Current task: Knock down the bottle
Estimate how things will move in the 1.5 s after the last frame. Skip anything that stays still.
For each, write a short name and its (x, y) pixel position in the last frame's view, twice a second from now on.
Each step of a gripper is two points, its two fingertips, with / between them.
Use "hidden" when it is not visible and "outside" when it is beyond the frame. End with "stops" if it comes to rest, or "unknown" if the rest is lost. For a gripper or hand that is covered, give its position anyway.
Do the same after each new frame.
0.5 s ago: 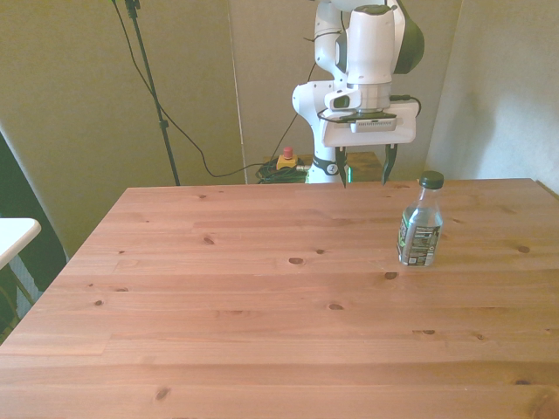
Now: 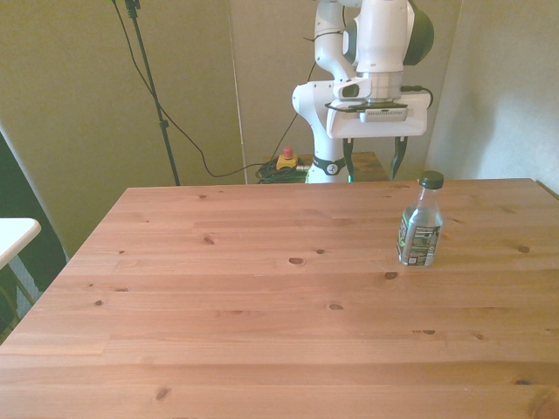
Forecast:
white robot gripper with black fingers: (352, 182)/(392, 179) (381, 176)/(410, 177) (407, 181)/(420, 182) (421, 185)/(424, 185)

